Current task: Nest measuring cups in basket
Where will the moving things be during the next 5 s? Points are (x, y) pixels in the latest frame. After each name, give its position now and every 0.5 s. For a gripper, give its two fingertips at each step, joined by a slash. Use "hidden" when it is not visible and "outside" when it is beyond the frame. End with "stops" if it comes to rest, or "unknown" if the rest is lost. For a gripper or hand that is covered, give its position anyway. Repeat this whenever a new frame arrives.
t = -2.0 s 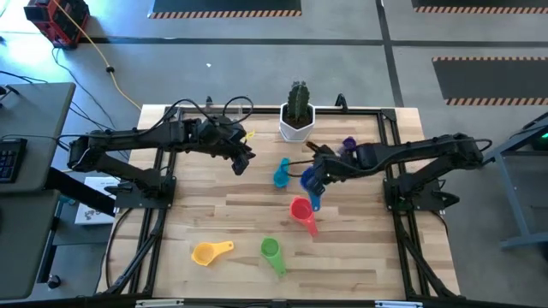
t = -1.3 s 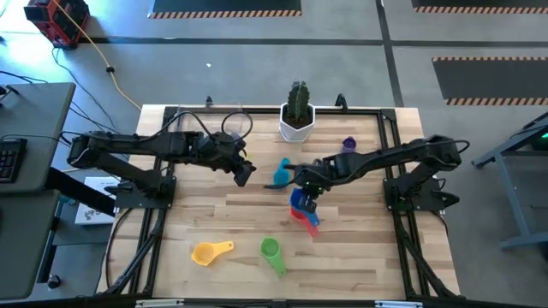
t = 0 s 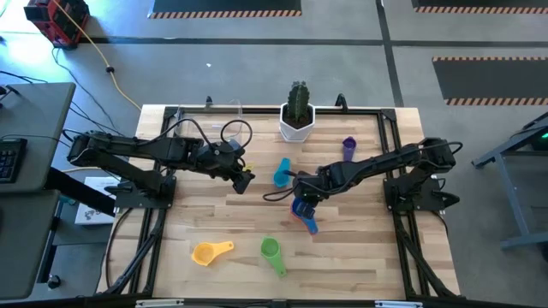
yellow measuring cup: (210, 252) (210, 252) (210, 252) (210, 252) (210, 252) (211, 252) (224, 242) (251, 220) (267, 205) (270, 198) (272, 195)
robot's left gripper: (251, 172)/(255, 176) (236, 195)/(239, 201) (215, 226)/(216, 233) (199, 240)/(200, 247) (200, 240)/(201, 247) (201, 242)/(201, 244) (218, 233)/(218, 233) (250, 200)/(250, 200) (263, 187)/(263, 187) (268, 181)/(268, 181) (268, 178)/(268, 181)
robot's right gripper: (304, 198)/(306, 195) (296, 197)/(299, 193) (293, 194)/(295, 190) (293, 194)/(295, 190) (293, 194)/(295, 190) (293, 194)/(295, 190) (294, 200)/(296, 195) (295, 212)/(297, 209) (279, 211)/(281, 208) (278, 208)/(279, 207) (278, 207)/(278, 207)

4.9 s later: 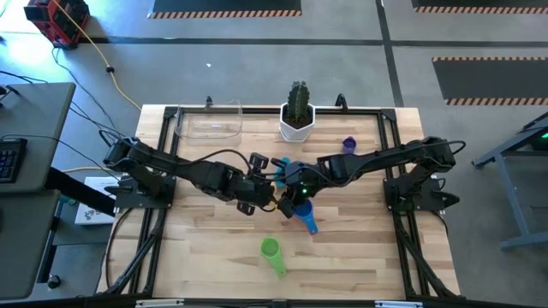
yellow measuring cup: (271, 196) (276, 193) (286, 188) (309, 177) (330, 169) (317, 181) (319, 191) (307, 209) (304, 210) stops
robot's left gripper: (268, 178)/(268, 180) (269, 176)/(267, 184) (269, 173)/(267, 182) (266, 158)/(266, 168) (262, 148)/(263, 157) stops
robot's right gripper: (278, 207)/(278, 207) (278, 205)/(278, 205) (295, 210)/(295, 210) (323, 187)/(323, 187) (330, 184)/(330, 184) (318, 196)/(318, 196) (321, 208)/(321, 208) (311, 223)/(311, 223) (306, 225)/(306, 225) stops

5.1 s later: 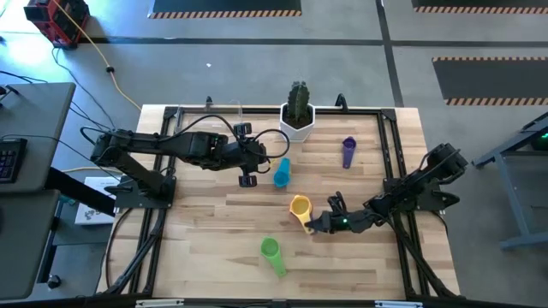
robot's left gripper: (262, 147)/(263, 157) (262, 147)/(263, 157) (262, 147)/(263, 157) (262, 147)/(263, 157) (262, 147)/(263, 157) (257, 156)/(259, 165) (255, 175)/(258, 182) (258, 194)/(262, 201) (268, 215)/(271, 222) (268, 227)/(271, 235) (271, 233)/(272, 241)
robot's right gripper: (304, 225)/(305, 225) (305, 225)/(305, 226) (305, 226)/(306, 227) (308, 224)/(310, 225) (317, 216)/(318, 218) (322, 185)/(322, 185) (336, 164)/(334, 162) (330, 168)/(330, 164) (328, 169)/(329, 166) (323, 174)/(324, 171) (320, 176)/(321, 174)

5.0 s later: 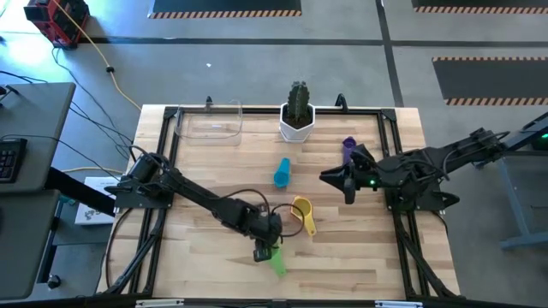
green measuring cup: (273, 255) (273, 255) (273, 255) (274, 255) (281, 252) (294, 243) (304, 220) (304, 212) stops
robot's left gripper: (271, 233)/(272, 241) (273, 235)/(271, 243) (274, 235)/(272, 243) (274, 238)/(273, 239) (278, 239)/(278, 239) (294, 228)/(294, 228) (303, 200)/(303, 200) (303, 193)/(303, 193) (303, 197)/(303, 197) (303, 195)/(302, 197) (303, 190)/(302, 195)

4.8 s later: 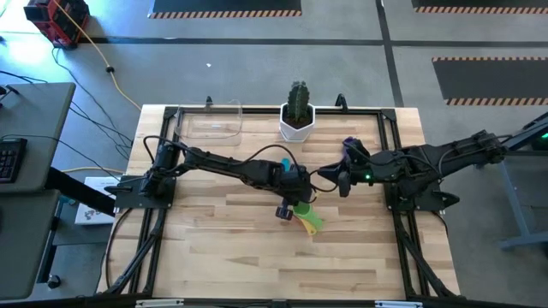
robot's left gripper: (303, 194)/(302, 198) (293, 183)/(292, 189) (273, 191)/(272, 196) (265, 194)/(264, 199) (264, 194)/(264, 199) (253, 183)/(252, 188) (244, 168)/(245, 174) (242, 165)/(243, 171) (238, 164)/(238, 170) (234, 162)/(235, 168) (221, 155)/(222, 160)
robot's right gripper: (318, 172)/(320, 169) (326, 183)/(328, 181) (318, 199)/(321, 197) (317, 194)/(319, 192) (332, 199)/(335, 197) (329, 215)/(333, 213) (325, 218)/(328, 216) (319, 226)/(322, 224) (320, 227)/(324, 224) (330, 198)/(334, 196) (337, 167)/(341, 165)

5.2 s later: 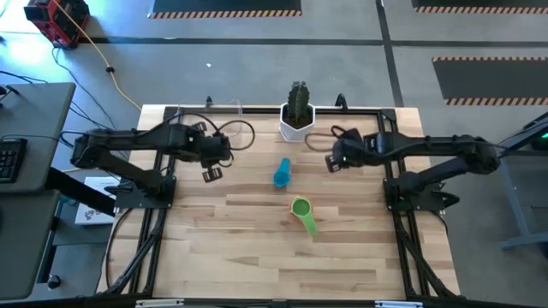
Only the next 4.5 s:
robot's left gripper: (214, 149)/(216, 155) (209, 137)/(210, 142) (212, 136)/(214, 141) stops
robot's right gripper: (338, 157)/(343, 155) (343, 142)/(349, 142) (303, 142)/(307, 140) (280, 168)/(281, 162) (279, 180)/(279, 174) (284, 183)/(283, 177) (285, 180)/(284, 174) (285, 180)/(283, 174) (285, 182)/(283, 176) (288, 185)/(285, 179)

